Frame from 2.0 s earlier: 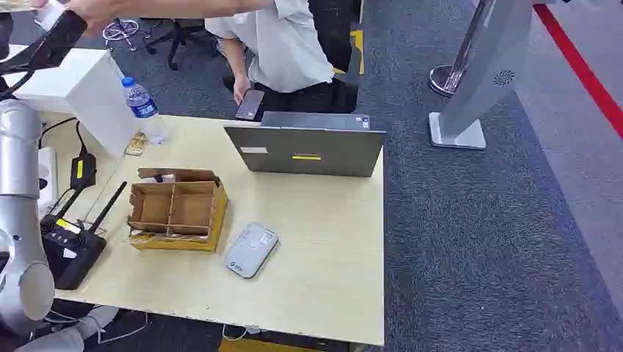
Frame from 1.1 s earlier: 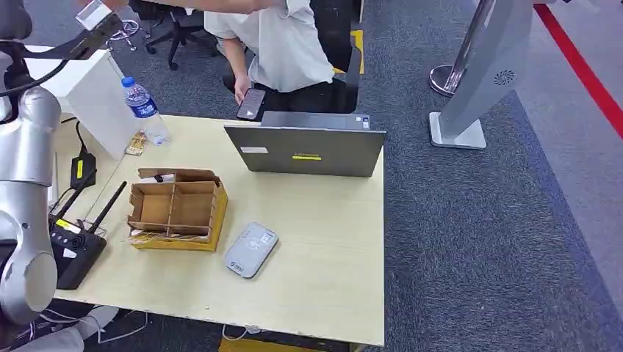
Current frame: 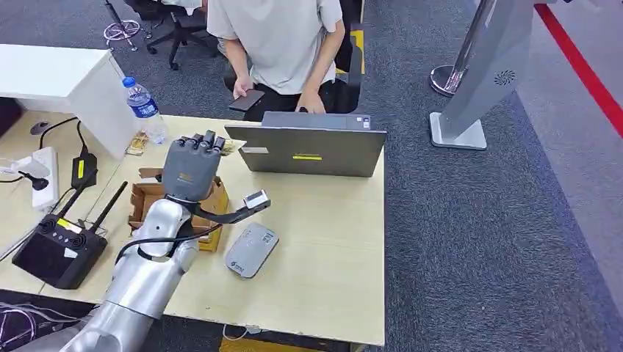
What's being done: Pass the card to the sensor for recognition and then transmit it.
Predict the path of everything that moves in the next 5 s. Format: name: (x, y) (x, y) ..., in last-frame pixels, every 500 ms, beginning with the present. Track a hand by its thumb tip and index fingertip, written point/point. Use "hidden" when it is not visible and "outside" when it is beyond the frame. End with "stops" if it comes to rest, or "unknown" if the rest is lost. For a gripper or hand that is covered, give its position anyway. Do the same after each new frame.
gold card: (227, 147) (255, 182) (268, 218) (271, 228) hidden (263, 247) (261, 253) (253, 278) (253, 289) (245, 264) (240, 264)
gray card reader: (251, 250) (251, 250) (251, 250) (251, 250) (252, 252) (244, 260) (242, 261) (241, 263) (240, 261) (237, 254) (236, 255)
robot hand: (216, 154)/(220, 143) (246, 186)/(252, 176) (266, 223)/(274, 212) (269, 233)/(279, 223) (265, 236)/(275, 227) (260, 248)/(269, 240) (258, 255)/(267, 247) (248, 281)/(257, 275) (247, 291)/(256, 285) (237, 267)/(244, 262) (234, 266)/(240, 260)
human hand on the right: (300, 107)/(295, 113) (296, 108)/(292, 115) (295, 107)/(291, 115) (295, 107)/(291, 115) (293, 107)/(289, 115) (292, 106)/(289, 115) (285, 99)/(285, 110) (267, 78)/(267, 91) (289, 103)/(289, 112) (294, 107)/(291, 115) (295, 107)/(292, 115)

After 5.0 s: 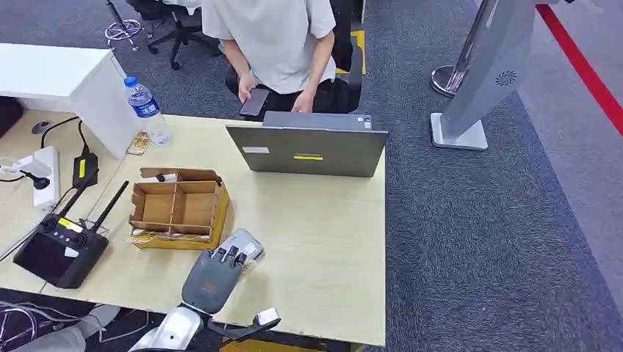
gold card: (240, 264) hidden (219, 264) (219, 261) (210, 172) (96, 5) (104, 18) (137, 52) (177, 91) (214, 129) (224, 140)
robot hand: (234, 266)/(240, 260) (220, 265)/(228, 258) (213, 265)/(220, 258) (210, 264)/(217, 258) (197, 182)/(200, 173) (86, 13)/(85, 3) (93, 26)/(90, 14) (98, 37)/(95, 11) (102, 49)/(100, 4) (121, 86)/(122, 32) (177, 208)/(195, 169)
human hand on the right: (295, 107)/(292, 115) (295, 107)/(292, 115) (295, 107)/(292, 115) (295, 107)/(292, 115) (246, 70)/(244, 86) (197, 53)/(169, 52) (141, 37)/(112, 46) (152, 59)/(134, 71) (179, 89)/(175, 104) (206, 123)/(216, 137) (228, 126)/(234, 136)

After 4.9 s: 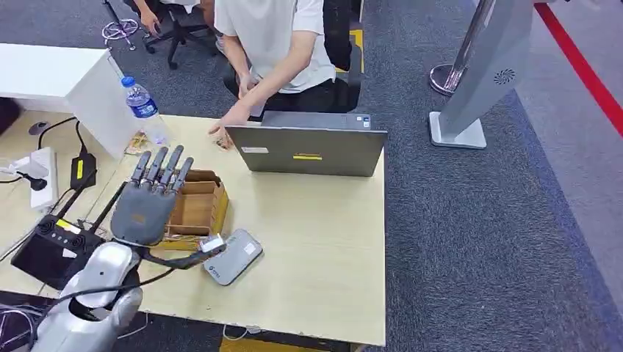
gold card: hidden (144, 237) (144, 237) (144, 237) (144, 237) (144, 237) (144, 237) (144, 237) (145, 238) hidden (156, 193)
robot hand: (173, 199)/(190, 159) (192, 243)/(213, 208) (193, 237)/(211, 202) (193, 234)/(209, 200) (183, 231)/(198, 197) (181, 232)/(196, 199) (182, 234)/(198, 202) (178, 238)/(190, 228) (178, 238)/(188, 228) (173, 233)/(181, 224) (143, 207)/(146, 198)
human hand on the right: (210, 131)/(219, 143) (300, 103)/(296, 110) (296, 105)/(289, 111) (294, 104)/(288, 111) (294, 104)/(288, 111) (295, 104)/(289, 111) (296, 105)/(290, 112) (296, 105)/(290, 112) (294, 102)/(287, 110) (264, 75)/(264, 87) (210, 109)/(182, 116)

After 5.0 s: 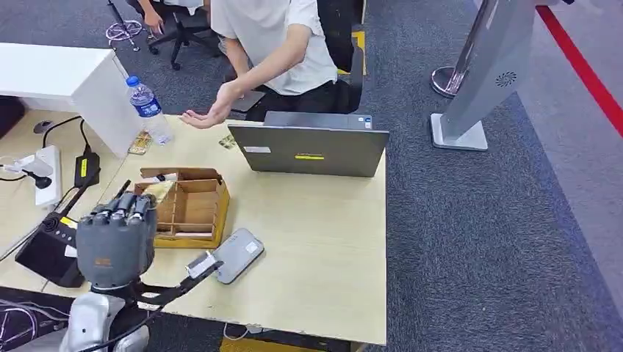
gold card: (156, 193) (128, 136) (126, 116) (107, 67) (116, 89) (156, 123) hidden hidden (178, 239) (175, 239) (173, 238)
robot hand: (143, 207)/(146, 198) (117, 154)/(118, 144) (119, 131)/(120, 122) (103, 78)/(101, 65) (104, 89)/(99, 46) (98, 101)/(93, 51) outside outside outside outside outside
human hand on the right: (210, 109)/(182, 116) (172, 100)/(129, 114) (172, 111)/(133, 124) (152, 96)/(111, 103) (116, 87)/(109, 97) (153, 113)/(152, 133) (157, 163)/(165, 178) (160, 212)/(172, 220) (172, 234)/(183, 242) (168, 191)/(177, 201) (165, 165)/(173, 176)

